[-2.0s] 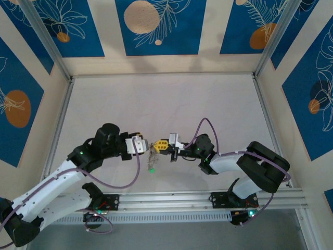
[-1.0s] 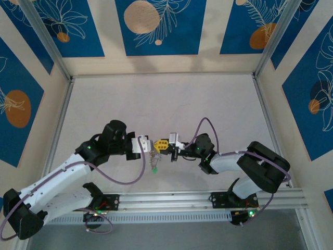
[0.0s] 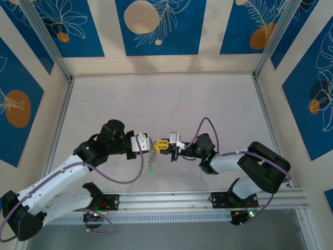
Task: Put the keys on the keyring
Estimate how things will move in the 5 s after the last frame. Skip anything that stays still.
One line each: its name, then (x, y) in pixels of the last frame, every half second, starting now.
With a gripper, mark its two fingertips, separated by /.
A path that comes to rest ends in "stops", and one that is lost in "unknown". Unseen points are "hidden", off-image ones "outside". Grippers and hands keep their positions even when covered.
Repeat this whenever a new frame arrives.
robot's left gripper: (150, 141)/(151, 146) (150, 144)/(150, 144) (148, 143)/(148, 143) (147, 145)/(147, 145) (146, 144)/(146, 148) (147, 145)/(147, 151) (148, 149)/(148, 149) (147, 149)/(147, 149) (146, 145)/(146, 149) (146, 144)/(146, 149) (149, 146)/(149, 146)
robot's right gripper: (154, 145)/(154, 144) (153, 145)/(154, 144) (150, 145)/(151, 141) (149, 146)/(150, 144) (149, 148)/(149, 148) (151, 149)/(151, 149) (151, 150)/(152, 148) (150, 149)/(150, 145) (148, 148)/(148, 148) (153, 148)/(153, 147) (153, 147)/(153, 147)

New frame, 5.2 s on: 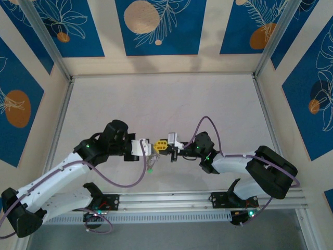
robot's right gripper: (154, 145)/(154, 145) (153, 143)/(153, 142) (153, 146)/(153, 145) (152, 147)/(152, 147) (152, 148)/(152, 145) (151, 150)/(152, 145) (152, 154)/(152, 149) (150, 151)/(150, 149) (148, 149)/(148, 149) (151, 149)/(151, 149) (151, 147)/(151, 147)

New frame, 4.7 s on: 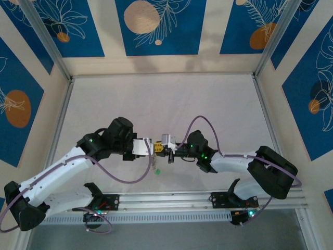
large metal keyring: (153, 156) (153, 155) (150, 154) (143, 152) (143, 154) (144, 156) (149, 157) (153, 156) (154, 156) stops
robot's left gripper: (146, 146)/(146, 150) (147, 145)/(147, 148) (147, 146)/(147, 146) (145, 145)/(145, 145) (145, 145)/(145, 145) (143, 147)/(143, 147) (141, 149)/(141, 151) (146, 146)/(148, 153) (144, 149)/(150, 158) (150, 150)/(154, 158) (152, 149)/(152, 151)

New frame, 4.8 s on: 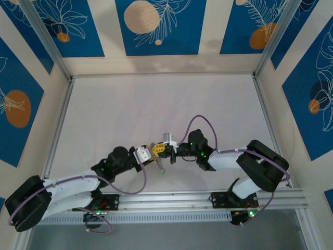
large metal keyring: (156, 156) (157, 155) (159, 155) (156, 155) (152, 154) (157, 139) (166, 132) (179, 132) (192, 131) (185, 132) (173, 131)
key with yellow tag: (155, 152) (156, 151) (158, 149) hidden hidden hidden hidden hidden hidden hidden (176, 127)
robot's left gripper: (152, 149)/(154, 154) (151, 150)/(151, 150) (153, 148)/(153, 148) (152, 147)/(152, 147) (152, 141)/(152, 141) (155, 122)/(155, 122) (159, 107)/(159, 108) (167, 103)/(167, 103) (185, 111)/(185, 111) (171, 115)/(171, 115) (154, 118)/(154, 118)
robot's right gripper: (153, 150)/(153, 150) (153, 149)/(153, 149) (155, 148)/(155, 148) (157, 148)/(157, 148) (165, 150)/(167, 142) (188, 131)/(204, 119) (209, 131)/(228, 126) (210, 133)/(228, 128) stops

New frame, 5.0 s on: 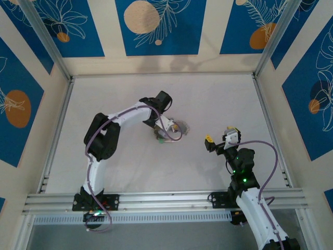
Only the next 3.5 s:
robot's left gripper: (153, 119)/(153, 119) (147, 110)/(146, 120) (122, 96)/(135, 110) (101, 122)/(119, 127) (101, 122)/(118, 124) stops
robot's right gripper: (208, 134)/(227, 128) (208, 134)/(227, 128) (206, 136)/(223, 130) (207, 124)/(224, 120) (205, 120)/(222, 116) (208, 118)/(225, 116) stops

